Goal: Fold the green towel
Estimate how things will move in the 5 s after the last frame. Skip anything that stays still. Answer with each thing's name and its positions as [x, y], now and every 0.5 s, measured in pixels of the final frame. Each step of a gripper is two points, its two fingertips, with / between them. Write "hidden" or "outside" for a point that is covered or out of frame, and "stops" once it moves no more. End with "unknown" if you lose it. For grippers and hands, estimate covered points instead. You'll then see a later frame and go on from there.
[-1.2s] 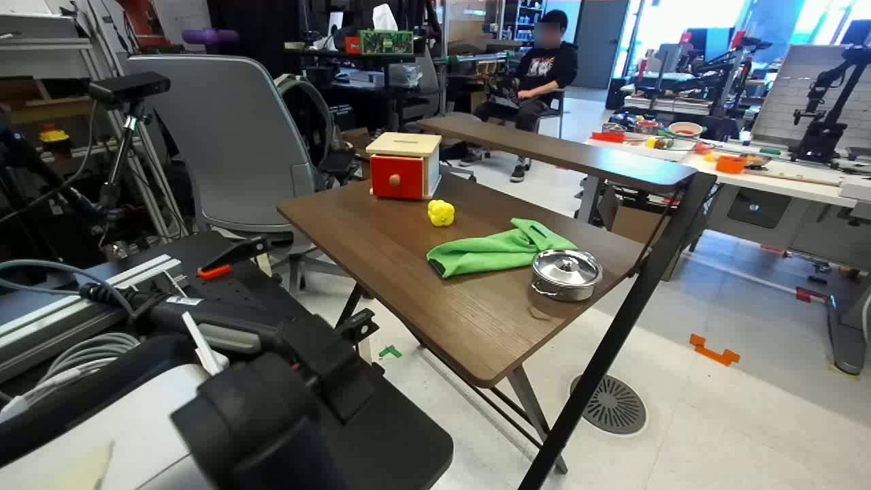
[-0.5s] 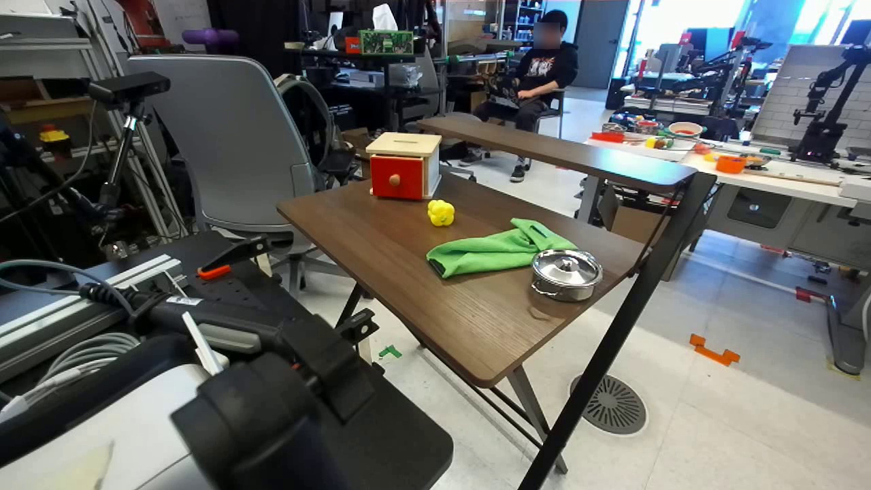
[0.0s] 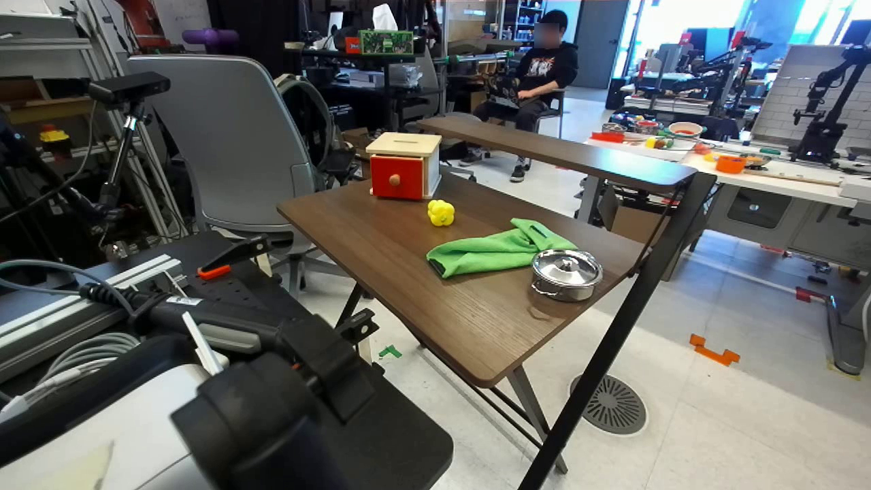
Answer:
gripper: outside outside [412, 97]/[340, 97] [423, 185]/[357, 179] [442, 241]/[382, 237] [459, 264]/[402, 265] [454, 244]/[402, 246] [445, 245]/[394, 246] [443, 249]/[392, 249] [443, 259]/[392, 257] [436, 269]/[401, 267]

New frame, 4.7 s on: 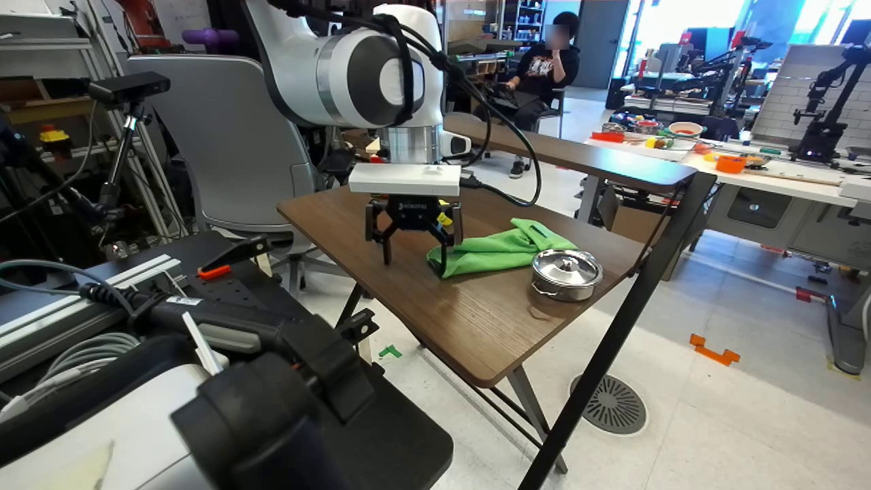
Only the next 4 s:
green towel: [498, 249] [482, 248] [465, 246] [456, 239] [470, 240] [478, 245] stops
gripper: [442, 265]/[391, 263] [430, 269]/[406, 268] [396, 257]/[391, 257] [398, 217]/[398, 217] [464, 208]/[464, 208] [493, 255]/[493, 255] [509, 262]/[509, 262] [511, 266]/[511, 266] [520, 266]/[495, 265]

